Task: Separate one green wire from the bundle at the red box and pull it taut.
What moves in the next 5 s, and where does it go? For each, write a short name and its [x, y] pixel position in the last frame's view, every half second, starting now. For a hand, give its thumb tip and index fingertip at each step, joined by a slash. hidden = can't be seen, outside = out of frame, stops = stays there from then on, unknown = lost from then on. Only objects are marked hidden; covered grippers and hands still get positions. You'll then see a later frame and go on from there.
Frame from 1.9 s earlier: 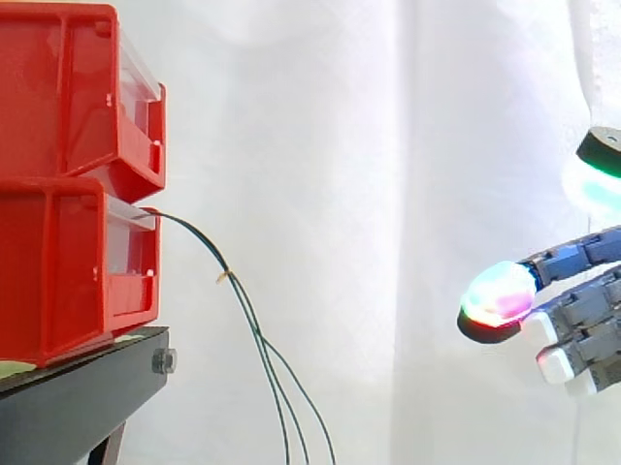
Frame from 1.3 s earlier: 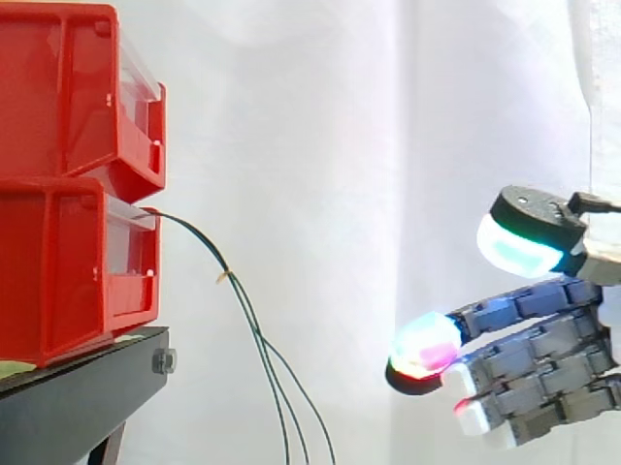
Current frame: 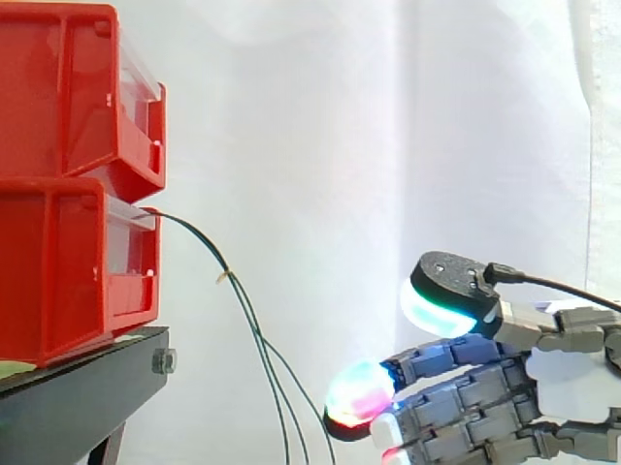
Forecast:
green wire: [254, 322] [254, 322] [256, 321] [266, 320] [274, 310] [288, 297] [258, 313] [244, 320] [252, 309] [257, 296] [252, 311]
green wire pair with yellow tie: [248, 312] [248, 312] [248, 312] [249, 310] [247, 309] [243, 303] [227, 312] [219, 316] [221, 310] [223, 304] [225, 310]
red box: [78, 269] [78, 269] [78, 269] [78, 269] [78, 269] [78, 269] [78, 269] [78, 269] [75, 265] [71, 258] [75, 265]
red box: [80, 100] [80, 100] [80, 100] [80, 100] [80, 100] [80, 100] [80, 100] [80, 100] [74, 95] [67, 88] [75, 95]
robot hand: [407, 300]/[330, 409] [345, 278]/[263, 398] [311, 250]/[222, 381] [303, 198]/[201, 336] [297, 170]/[183, 314] [291, 145]/[170, 289] [285, 186]/[161, 326] [277, 204]/[150, 341] [267, 183]/[140, 319] [263, 165]/[135, 304] [267, 207]/[139, 349]

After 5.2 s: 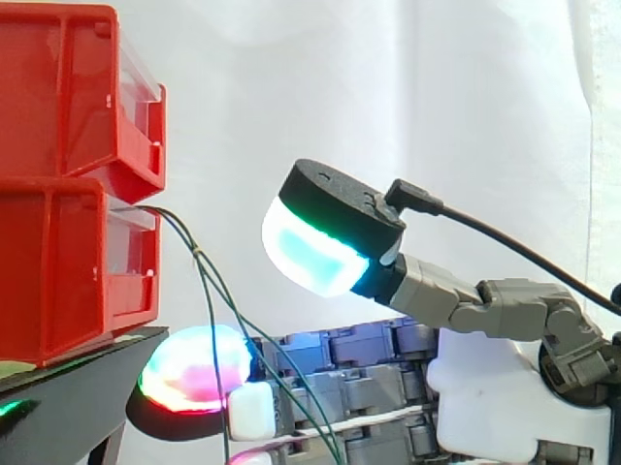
green wire: [246, 322] [254, 315] [272, 314] [324, 286] [385, 248] [352, 260] [319, 273] [264, 306] [296, 281] [293, 274] [290, 266]
green wire pair with yellow tie: [224, 315] [230, 311] [241, 308] [268, 298] [295, 285] [271, 292] [247, 299] [222, 314] [234, 303] [235, 298] [236, 294]
robot hand: [269, 236]/[142, 380] [255, 203]/[134, 353] [272, 215]/[176, 354] [279, 198]/[211, 322] [274, 154]/[222, 263] [254, 176]/[202, 270] [235, 198]/[182, 276] [213, 239]/[161, 309] [198, 209]/[157, 268] [198, 201]/[162, 259] [198, 193]/[167, 249]

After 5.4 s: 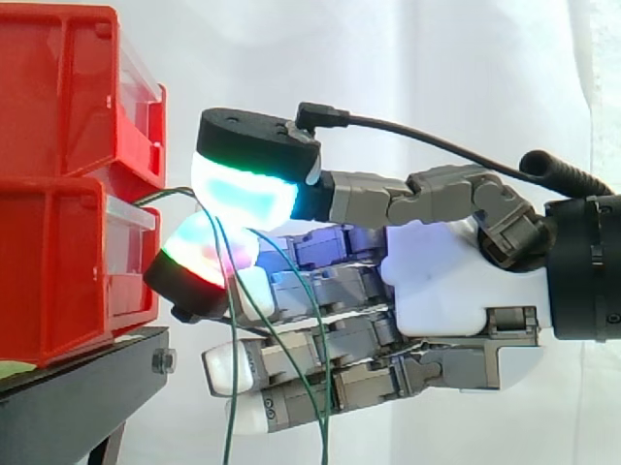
green wire: [288, 261] [306, 264] [323, 268] [332, 270] [328, 270] [321, 269] [306, 267] [299, 259] [297, 263] [306, 267] [323, 270]
green wire pair with yellow tie: [237, 290] [247, 289] [258, 289] [263, 289] [261, 291] [259, 292] [260, 290] [271, 282] [265, 283] stops
robot hand: [198, 187]/[171, 241] [205, 190]/[181, 243] [212, 192]/[192, 245] [217, 193]/[198, 246] [218, 193]/[197, 247] [218, 194]/[198, 248] [219, 200]/[204, 248] [233, 197]/[216, 241] [237, 224]/[217, 242] [238, 230]/[218, 245] [237, 222]/[219, 249]

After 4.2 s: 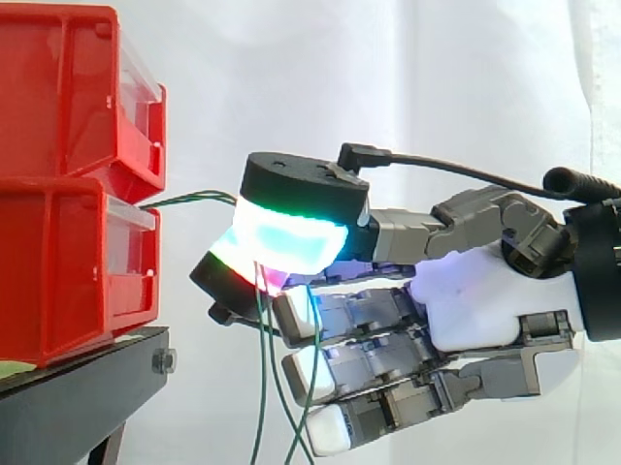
green wire: [296, 265] [313, 268] [330, 271] [356, 274] [371, 260] [365, 259] [361, 266] [355, 273] [354, 271] [358, 266] [363, 261]
green wire pair with yellow tie: [263, 284] [266, 285] [268, 286] [268, 288] [277, 283] [281, 282] [280, 286] [275, 290] [274, 290] [276, 288] [278, 286]
robot hand: [239, 235]/[217, 242] [238, 227]/[218, 246] [237, 218]/[220, 250] [239, 226]/[218, 253] [240, 188]/[217, 241] [238, 187]/[217, 238] [240, 196]/[220, 247] [240, 203]/[222, 255] [238, 201]/[217, 251] [234, 191]/[210, 243] [231, 181]/[203, 235]

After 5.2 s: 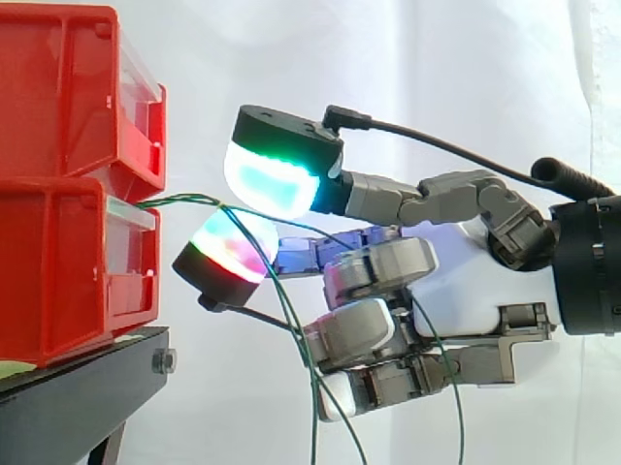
green wire: [365, 259] [368, 261] [371, 263] [376, 260] [381, 257] [386, 256] [394, 258] [403, 251] [413, 237] [426, 219] [439, 201]
green wire pair with yellow tie: [278, 286] [267, 289] [255, 292] [258, 292] [270, 290] [279, 287] [288, 285] [301, 279] [306, 276] [296, 281] [285, 286]
robot hand: [230, 177]/[200, 232] [233, 206]/[205, 237] [236, 235]/[210, 243] [237, 222]/[213, 245] [238, 197]/[214, 244] [241, 192]/[218, 242] [249, 198]/[229, 247] [259, 198]/[240, 243] [283, 192]/[266, 235] [332, 186]/[317, 227] [381, 179]/[369, 220]

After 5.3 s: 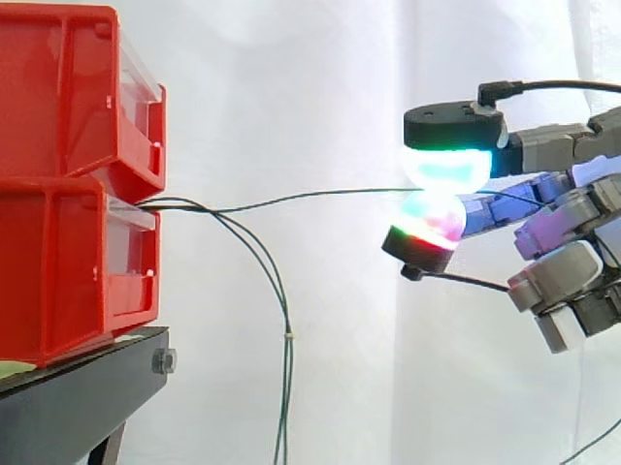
green wire: [446, 191] [450, 234] [444, 238] [441, 251] stops
green wire pair with yellow tie: [278, 289] [242, 301] [234, 303] [240, 301] [237, 301] stops
robot hand: [410, 175]/[400, 215] [398, 217]/[375, 264] [397, 221]/[375, 266] [401, 234]/[378, 280] stops

